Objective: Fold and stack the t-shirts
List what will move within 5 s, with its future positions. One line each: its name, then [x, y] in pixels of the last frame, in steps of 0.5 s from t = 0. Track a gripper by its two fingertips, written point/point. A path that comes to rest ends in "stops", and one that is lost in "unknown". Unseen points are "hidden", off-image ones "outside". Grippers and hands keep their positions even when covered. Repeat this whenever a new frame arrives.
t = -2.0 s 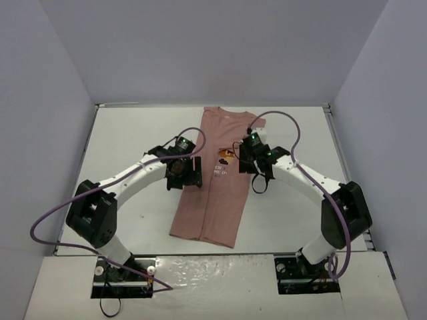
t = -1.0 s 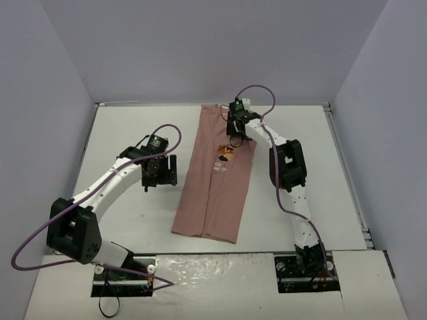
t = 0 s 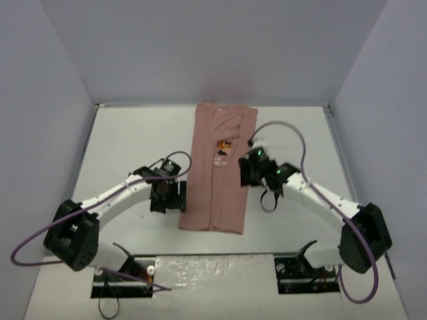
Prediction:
pink t-shirt: [218, 167] [218, 167] [218, 167] [218, 167] [218, 167] [219, 169] [220, 174] [221, 158] [223, 154] stops
robot's left gripper: [166, 210]/[183, 209] [170, 215]/[188, 214] [170, 216]/[187, 215] [172, 221]/[190, 219] [176, 223]/[187, 222] [181, 225]/[184, 224] [178, 225]/[180, 225] [184, 178]/[187, 178] [192, 161]/[194, 161] stops
robot's right gripper: [243, 179]/[256, 178] [240, 214]/[252, 214] [248, 219]/[261, 219] [237, 223]/[252, 224] [235, 228]/[249, 229] [238, 230]/[241, 230] [241, 236]/[244, 236] [244, 192]/[246, 192] [251, 170]/[254, 170] [250, 171]/[252, 171] [249, 165]/[251, 165]

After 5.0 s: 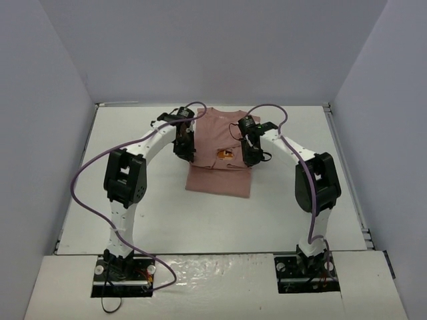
robot's left gripper: [190, 161]/[192, 161] [186, 147]/[193, 146] [186, 181]/[193, 179] [192, 183]/[199, 181] [193, 183]/[199, 181] [191, 186]/[197, 183] [191, 186]/[197, 184] [187, 170]/[194, 170] [203, 177]/[210, 177] [213, 175]/[219, 175] [203, 162]/[210, 162]
robot's right gripper: [249, 165]/[251, 165] [251, 154]/[258, 153] [231, 158]/[244, 152] [217, 171]/[230, 158] [212, 172]/[224, 159] [214, 168]/[227, 154] [224, 131]/[239, 119] [241, 140]/[243, 139] [234, 182]/[236, 182] [230, 182]/[231, 182] [230, 183]/[231, 183]

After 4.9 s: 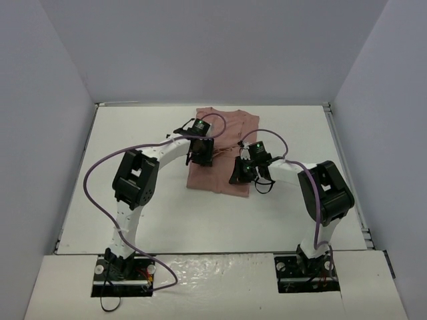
pink t-shirt: [223, 151] [224, 153] [224, 154] [226, 154] [214, 164] stops
robot's left gripper: [205, 165]/[212, 165] [195, 142]/[201, 142] [197, 175]/[203, 175] [194, 189]/[198, 188] [181, 202]/[185, 202] [189, 163]/[194, 162] [184, 169]/[189, 168] [167, 180]/[183, 177] [169, 205]/[184, 203] [174, 203]/[182, 202] [182, 203]/[184, 203]
robot's right gripper: [230, 182]/[231, 182] [234, 184]/[235, 184] [235, 172]/[237, 172] [248, 197]/[250, 198] [247, 191]/[249, 191] [239, 169]/[242, 169] [242, 172]/[245, 172] [234, 174]/[249, 175] [234, 202]/[251, 205] [235, 203]/[250, 206] [236, 205]/[241, 206]

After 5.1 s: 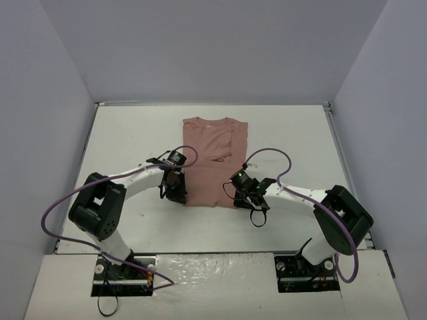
pink t-shirt: [214, 163] [211, 173] [207, 174] [207, 165] [207, 161] [207, 160] [207, 160] [207, 160] [212, 158] stops
robot's left gripper: [183, 203]/[185, 203] [175, 206]/[178, 205] [167, 177]/[169, 177] [173, 156]/[175, 156] [172, 146]/[174, 146] [173, 145]/[176, 145] [168, 124]/[175, 123] [189, 145]/[195, 143] [185, 138]/[191, 136] [197, 145]/[203, 144] [192, 177]/[198, 176]
robot's right gripper: [236, 205]/[238, 205] [243, 210]/[245, 211] [240, 177]/[243, 177] [239, 155]/[241, 155] [236, 147]/[238, 147] [234, 147]/[239, 147] [236, 125]/[245, 125] [220, 145]/[225, 145] [229, 141]/[234, 142] [228, 157]/[232, 157] [230, 176]/[232, 177]

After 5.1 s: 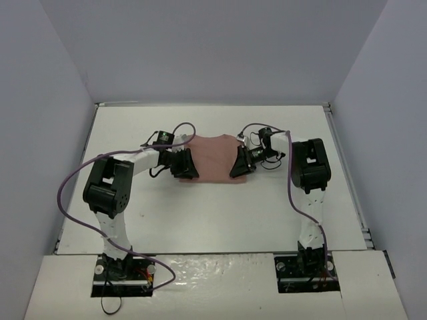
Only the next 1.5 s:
robot's left gripper: [191, 177]/[197, 176] [159, 137]/[169, 136] [79, 142]/[114, 137] [72, 165]/[109, 159]
robot's right gripper: [230, 176]/[232, 177] [249, 139]/[260, 138] [301, 118]/[330, 122] [313, 122]/[348, 129]

